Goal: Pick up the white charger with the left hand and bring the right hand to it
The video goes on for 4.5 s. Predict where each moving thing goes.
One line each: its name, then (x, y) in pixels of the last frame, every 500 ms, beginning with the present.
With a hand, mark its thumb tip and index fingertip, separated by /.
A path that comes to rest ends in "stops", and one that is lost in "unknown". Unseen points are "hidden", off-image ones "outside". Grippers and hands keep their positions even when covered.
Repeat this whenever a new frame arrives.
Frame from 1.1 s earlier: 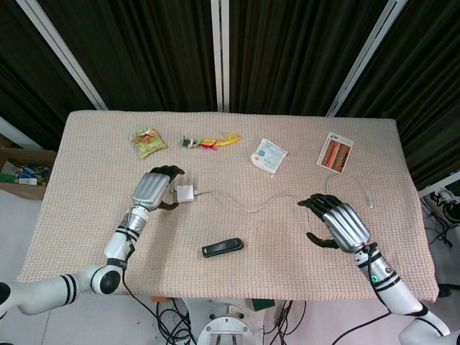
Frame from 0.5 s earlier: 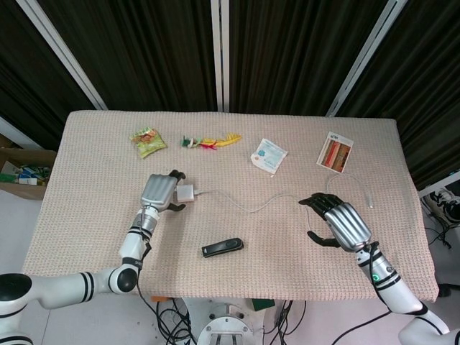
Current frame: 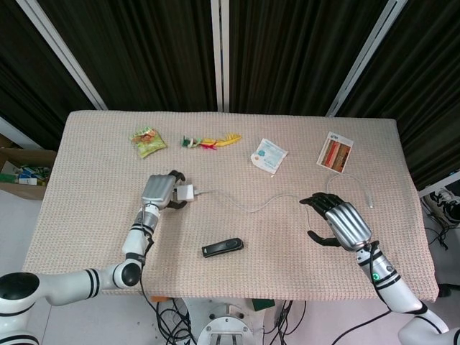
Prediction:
white charger: (185, 193) (186, 191) (196, 190) (208, 190) (217, 191) (221, 194) (223, 196) (217, 194) (197, 188) (179, 188)
white USB cable: (300, 201) (300, 201) (302, 203) (304, 205) (306, 208) (306, 210) (306, 210) (307, 210) (313, 210) (313, 210)
left robot hand: (187, 202)/(185, 180) (187, 200)/(186, 181) (195, 200)/(196, 180) (206, 201)/(208, 181) (216, 202)/(217, 182) (220, 205)/(222, 184) (221, 207)/(223, 186) (215, 205)/(217, 184) (195, 199)/(197, 180) (175, 195)/(178, 170)
right robot hand: (308, 231)/(299, 201) (310, 231)/(301, 201) (299, 218)/(291, 186) (272, 206)/(267, 180) (239, 198)/(238, 185) (237, 199)/(236, 189) (234, 200)/(235, 193) (236, 199)/(238, 192) (252, 195)/(253, 188) (257, 200)/(255, 173)

